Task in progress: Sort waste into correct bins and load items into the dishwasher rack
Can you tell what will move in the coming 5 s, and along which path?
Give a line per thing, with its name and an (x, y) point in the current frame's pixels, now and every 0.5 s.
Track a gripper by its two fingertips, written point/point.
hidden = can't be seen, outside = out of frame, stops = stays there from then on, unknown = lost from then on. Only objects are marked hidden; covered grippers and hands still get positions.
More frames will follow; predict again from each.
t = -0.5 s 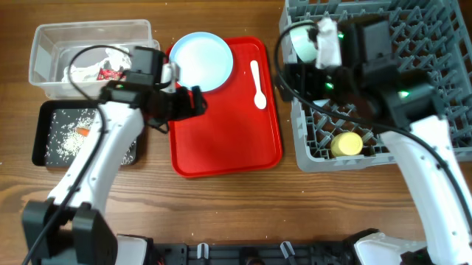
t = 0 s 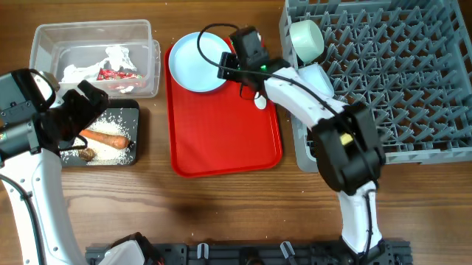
light blue plate: (200, 62) (241, 48) (282, 34) (314, 28) (331, 34) (349, 40) (355, 43) stops
white plastic spoon: (258, 85) (258, 85) (258, 85) (258, 85) (258, 85) (258, 85) (255, 85) (250, 81) (266, 82) (312, 90) (343, 101)
robot's right gripper: (220, 64)/(240, 68) (235, 77)/(235, 77) (264, 38)/(264, 38) (421, 0)/(421, 0) (375, 23)/(388, 17) (272, 34)/(313, 20) (237, 88)/(265, 84) (243, 88)/(260, 88) (246, 80)/(248, 80) (255, 79)/(257, 79) (362, 94)/(364, 94)

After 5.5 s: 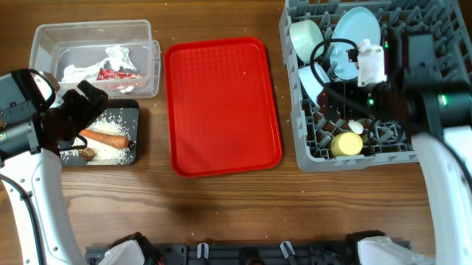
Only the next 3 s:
robot's left gripper: (79, 123)/(106, 95) (79, 123)/(106, 95) (79, 123)/(106, 95) (91, 111)/(127, 90) (116, 133)/(151, 130) (122, 143)/(155, 137) (122, 143)/(155, 137)
robot's right gripper: (316, 100)/(355, 97) (363, 92)/(412, 96) (329, 137)/(367, 134) stops

